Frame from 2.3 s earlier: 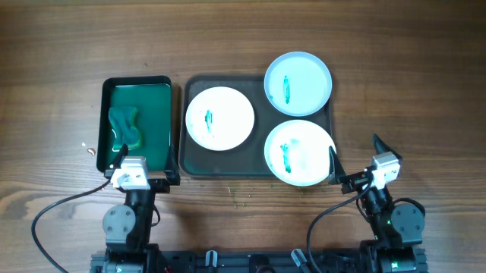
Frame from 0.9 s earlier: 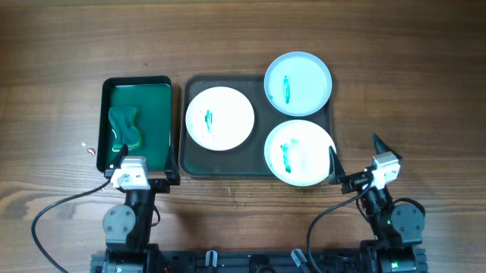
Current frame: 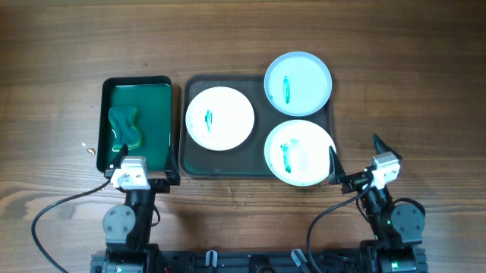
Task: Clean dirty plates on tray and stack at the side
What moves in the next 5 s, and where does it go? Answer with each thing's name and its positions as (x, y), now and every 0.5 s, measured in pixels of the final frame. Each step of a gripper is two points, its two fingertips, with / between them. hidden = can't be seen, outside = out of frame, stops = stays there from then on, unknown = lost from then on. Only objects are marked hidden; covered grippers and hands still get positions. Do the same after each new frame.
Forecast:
robot's left gripper: (127, 145)/(168, 145) (127, 145)/(168, 145) (132, 144)/(172, 145) (126, 142)/(168, 141) (131, 118)/(173, 113) (134, 121)/(174, 113) (126, 124)/(167, 113) (123, 123)/(151, 115) (124, 130)/(141, 125) (118, 132)/(134, 128) (116, 127)/(130, 123)
robot's right gripper: (331, 147)/(371, 136) (331, 147)/(371, 136) (328, 148)/(368, 136) (325, 134)/(362, 118) (311, 101)/(344, 94) (264, 104)/(283, 104) (251, 112)/(263, 112) (252, 117)/(252, 117) stops

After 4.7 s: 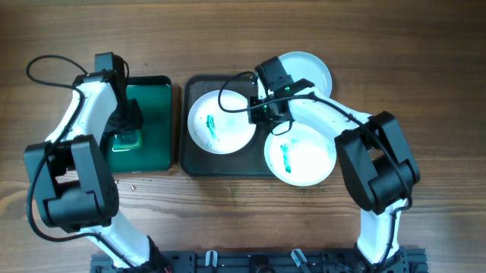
green sponge: (125, 128) (126, 130) (129, 133) (164, 114) (190, 118) (213, 122) (226, 123) (227, 118) (227, 114) (225, 125) (227, 131)
robot's left gripper: (116, 132)/(131, 128) (122, 130)/(129, 128) (128, 131)/(128, 131) (162, 112)/(162, 112) (205, 122)/(205, 122) (226, 123)/(226, 123) (201, 114)/(201, 114) (231, 127)/(232, 127) (215, 107)/(215, 107) (198, 127)/(198, 127) (226, 112)/(226, 112)

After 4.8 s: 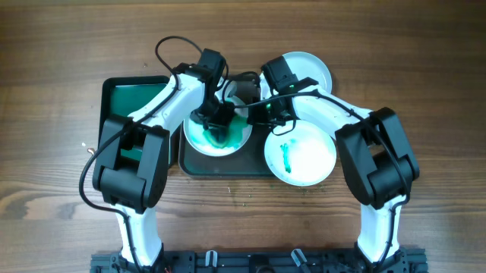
green sponge: (224, 132) (231, 130) (238, 129) (215, 128) (196, 118) (191, 101) (190, 101) (190, 101) (190, 101) (189, 102) (179, 111)
white plate: (218, 125) (218, 124) (219, 123) (217, 124) (223, 126) (241, 120) (252, 107) (254, 99) (256, 96) (253, 97) (253, 104)
robot's left gripper: (225, 125)/(225, 126) (196, 118)/(196, 118) (242, 122)/(242, 122) (208, 109)/(208, 109) (196, 115)/(196, 115) (185, 94)/(185, 93) (185, 94)/(185, 94) (185, 94)/(185, 94) (185, 94)/(185, 94) (185, 94)/(185, 94) (171, 106)/(171, 106)
robot's right gripper: (249, 121)/(249, 121) (248, 120)/(249, 120) (249, 121)/(249, 121) (249, 120)/(250, 120) (251, 124)/(251, 124) (276, 115)/(276, 115) (286, 102)/(286, 102) (276, 98)/(277, 98) (275, 95)/(275, 95) (275, 95)/(276, 95) (270, 102)/(271, 102)

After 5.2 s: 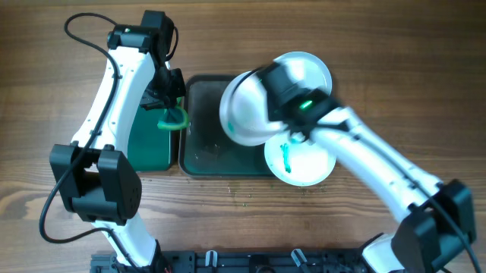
green sponge: (173, 116) (187, 113) (188, 111) (188, 111) (188, 111) (188, 111) (188, 111) (188, 111) (188, 111) (193, 113) (217, 126)
white plate: (254, 108) (364, 92) (369, 122) stops
white plate: (300, 152) (300, 152) (300, 152) (300, 152) (300, 152) (300, 152) (300, 152) (300, 152) (282, 146) (241, 129) (236, 129)
robot's left gripper: (169, 106)/(170, 106) (185, 103)/(185, 103) (186, 101)/(186, 101) (186, 101)/(186, 101) (186, 101)/(186, 101) (186, 101)/(186, 101) (186, 101)/(186, 101) (186, 101)/(186, 101) (186, 101)/(186, 101) (188, 99)/(189, 99) (216, 119)/(216, 119)
robot's right gripper: (289, 99)/(289, 99) (398, 109)/(398, 110) (396, 138)/(402, 143) (361, 134)/(372, 142) (329, 147)/(338, 149) (331, 149)/(337, 150) (332, 149)/(335, 150) (333, 153)/(334, 153) (317, 141)/(317, 141) (273, 131)/(274, 131) (266, 133)/(266, 134)

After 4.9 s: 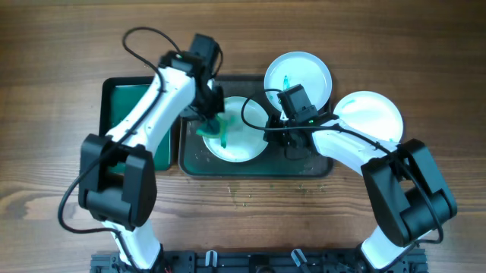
green sponge: (213, 124) (229, 134) (239, 140) (220, 128) (222, 142) (240, 141) (222, 129) (226, 128) (243, 135) (245, 121) (212, 132)
white plate: (236, 129) (235, 130) (234, 130) (231, 126) (231, 135) (232, 132) (227, 130) (227, 131) (230, 132) (230, 128) (225, 133)
robot's left gripper: (210, 115)/(211, 115) (222, 128)/(222, 128) (248, 137)/(248, 137) (212, 117)/(212, 117) (222, 143)/(222, 143) (243, 135)/(243, 135) (218, 112)/(218, 112) (215, 134)/(216, 134) (247, 145)/(247, 145) (243, 118)/(243, 118) (198, 124)/(198, 124)

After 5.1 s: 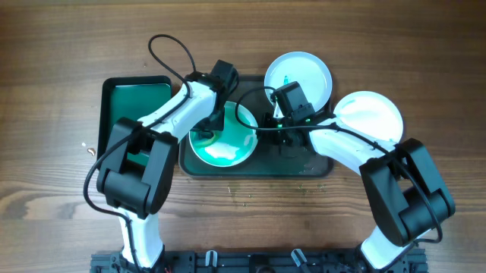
green sponge: (204, 136) (232, 149) (242, 119) (220, 124) (207, 120) (193, 110) stops
white plate: (223, 134) (229, 140) (229, 127) (228, 128) (229, 130) (242, 131) (264, 126) (272, 111) (278, 87) (281, 97) (299, 100)
robot's left gripper: (199, 129)/(199, 129) (238, 145)/(238, 145) (239, 116)/(239, 116) (214, 114)/(214, 114) (215, 116)/(215, 116) (189, 101)/(189, 101) stops
robot's right gripper: (258, 132)/(258, 132) (261, 130)/(261, 131) (261, 130)/(262, 130) (261, 130)/(261, 130) (259, 131)/(259, 131) (271, 135)/(271, 135) (314, 129)/(314, 129) (308, 110)/(308, 110) (302, 87)/(302, 87) (302, 93)/(303, 93) (324, 102)/(325, 102)

